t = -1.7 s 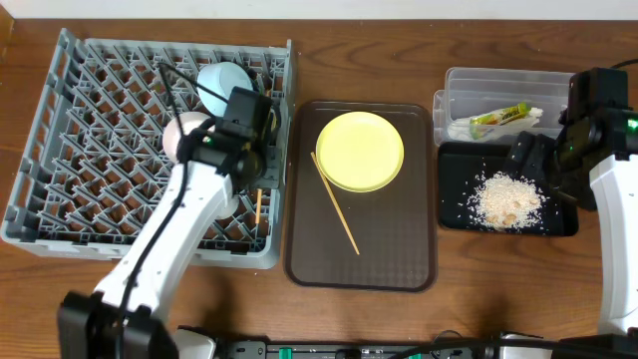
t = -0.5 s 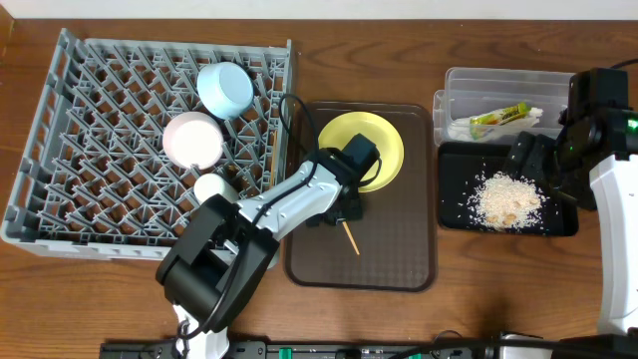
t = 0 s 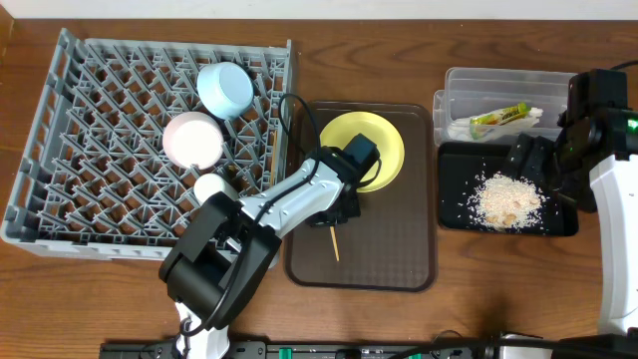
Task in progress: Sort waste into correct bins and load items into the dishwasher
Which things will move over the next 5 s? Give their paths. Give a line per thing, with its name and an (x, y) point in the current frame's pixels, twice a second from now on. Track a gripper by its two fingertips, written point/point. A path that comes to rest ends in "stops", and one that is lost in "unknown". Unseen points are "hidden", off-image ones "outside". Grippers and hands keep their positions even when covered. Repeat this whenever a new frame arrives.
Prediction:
wooden chopstick: (329, 204) (296, 174) (262, 143) (259, 151) (263, 169) stops
yellow plate: (360, 152) (360, 152) (360, 152) (360, 152) (360, 152) (360, 152) (351, 158) (330, 143) (309, 107) (282, 105) (274, 116)
robot's left gripper: (332, 218)/(334, 218) (315, 205)/(317, 205) (264, 157)/(266, 157) (249, 149)/(278, 153) (324, 110)/(358, 122) (377, 171)/(402, 190) (381, 186)/(386, 190) (381, 174)/(383, 175) (335, 106)/(337, 106) (291, 82)/(292, 82) (261, 95)/(279, 86)

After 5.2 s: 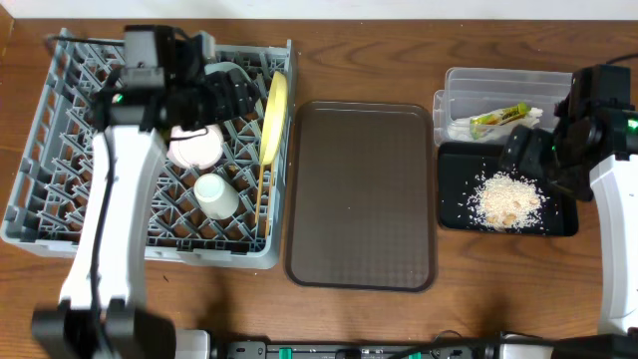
robot's left gripper: (231, 98)/(263, 89) (188, 186)/(235, 175) (176, 215)/(227, 206) (172, 227)/(224, 218) (172, 227)/(225, 219) (172, 227)/(225, 218) (172, 227)/(225, 219) (172, 230)/(224, 221) (184, 229)/(231, 223) (181, 203)/(230, 202) (181, 202)/(230, 203)
robot's right gripper: (506, 163)/(559, 187) (471, 147)/(524, 156) (489, 204)/(549, 210) (490, 245)/(550, 252) (486, 201)/(547, 200) (466, 206)/(522, 202) stops

